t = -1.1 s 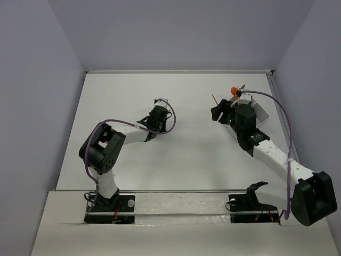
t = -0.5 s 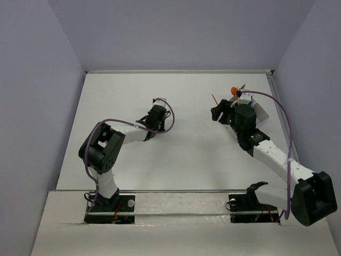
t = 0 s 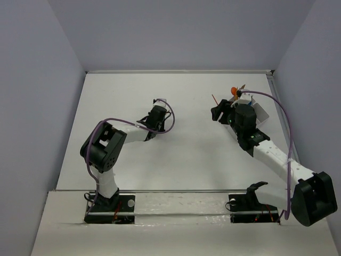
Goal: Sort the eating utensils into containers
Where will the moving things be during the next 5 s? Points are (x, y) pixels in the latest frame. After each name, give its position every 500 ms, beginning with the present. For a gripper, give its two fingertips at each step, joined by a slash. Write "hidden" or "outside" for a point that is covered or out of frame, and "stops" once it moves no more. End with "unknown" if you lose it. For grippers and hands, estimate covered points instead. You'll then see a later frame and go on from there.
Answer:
dark chopstick: hidden hidden (171, 124) (190, 125) (197, 126) (205, 119) (215, 105) hidden hidden hidden hidden
robot's left gripper: (158, 125)/(161, 125) (161, 125)/(163, 125) (172, 129)/(172, 129) (190, 125)/(190, 125) (196, 130)/(197, 130) (195, 129)/(202, 133) (177, 121)/(192, 127) (152, 122)/(168, 122) (145, 124)/(160, 120) (143, 127)/(157, 121) (145, 123)/(156, 117)
robot's right gripper: (212, 108)/(223, 110) (211, 109)/(223, 110) (201, 115)/(213, 116) (194, 120)/(205, 122) (195, 120)/(201, 121) (201, 118)/(201, 118) (217, 91)/(217, 91) (226, 83)/(226, 83) (224, 84)/(224, 84) (220, 91)/(227, 90) (213, 86)/(231, 85)

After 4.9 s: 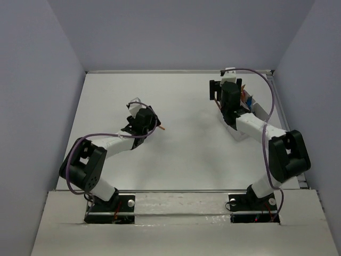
orange chopstick: (150, 121) (150, 121) (150, 121) (154, 121) (170, 126) (182, 131) (184, 134) (198, 119) (225, 100) hidden hidden
robot's left gripper: (144, 124)/(156, 118) (146, 121)/(155, 118) (147, 120)/(151, 118) (149, 120)/(149, 120) (170, 123)/(170, 123) (183, 127)/(183, 127) (185, 130)/(186, 130) (175, 124)/(183, 126) (153, 127)/(172, 127) (148, 129)/(167, 128) (151, 127)/(163, 126)
robot's right gripper: (215, 88)/(232, 87) (205, 98)/(221, 97) (200, 107)/(215, 106) (197, 112)/(211, 111) (186, 118)/(198, 119) (183, 117)/(191, 119) (184, 117)/(184, 117) (200, 102)/(200, 102) (231, 81)/(231, 81) (228, 81)/(228, 81) (224, 89)/(227, 88)

